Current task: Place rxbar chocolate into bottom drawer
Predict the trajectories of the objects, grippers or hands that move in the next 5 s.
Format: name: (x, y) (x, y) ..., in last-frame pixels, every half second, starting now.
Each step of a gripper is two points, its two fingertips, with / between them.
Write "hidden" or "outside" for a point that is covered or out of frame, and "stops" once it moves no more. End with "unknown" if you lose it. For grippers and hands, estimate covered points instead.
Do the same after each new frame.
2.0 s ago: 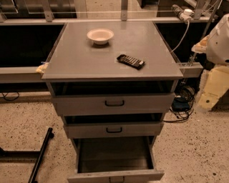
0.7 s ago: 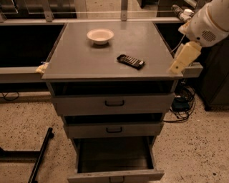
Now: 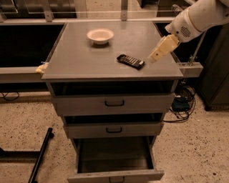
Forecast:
robot gripper with yellow fingers: (151, 62)/(149, 57) (149, 63)/(147, 58) (140, 65)/(139, 60) (132, 67)/(132, 61) (127, 67)/(128, 61) (125, 70)/(127, 63) (125, 73)/(128, 64) (124, 73)/(128, 64) (125, 72)/(128, 64) (126, 70)/(128, 63) (127, 68)/(128, 63)

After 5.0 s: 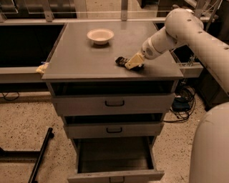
black rxbar chocolate bar: (130, 64) (138, 61) (147, 61) (154, 70) (157, 93) (153, 129) (151, 141) (144, 145) (129, 144) (129, 146) (129, 147)
robot gripper with yellow fingers: (127, 68)/(128, 63) (134, 65)/(136, 59) (144, 65)/(145, 58) (150, 75)/(153, 66) (153, 98)/(156, 87) (150, 134)/(152, 122) (148, 145)/(150, 133) (141, 150)/(142, 137) (126, 150)/(127, 138) (126, 151)/(126, 139) (127, 153)/(127, 141)

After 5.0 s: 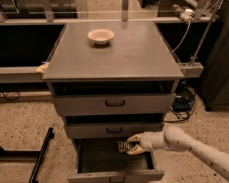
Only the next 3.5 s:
black rxbar chocolate bar: (129, 147) (128, 150) (128, 153) (129, 156) (131, 158) (132, 157) (133, 155) (133, 153)
robot gripper with yellow fingers: (127, 153)/(127, 141) (127, 155)/(127, 144) (126, 158)/(126, 147) (129, 161)/(128, 150) (132, 163)/(131, 153) (132, 162)/(131, 152) (132, 161)/(131, 151) (132, 158)/(131, 148)

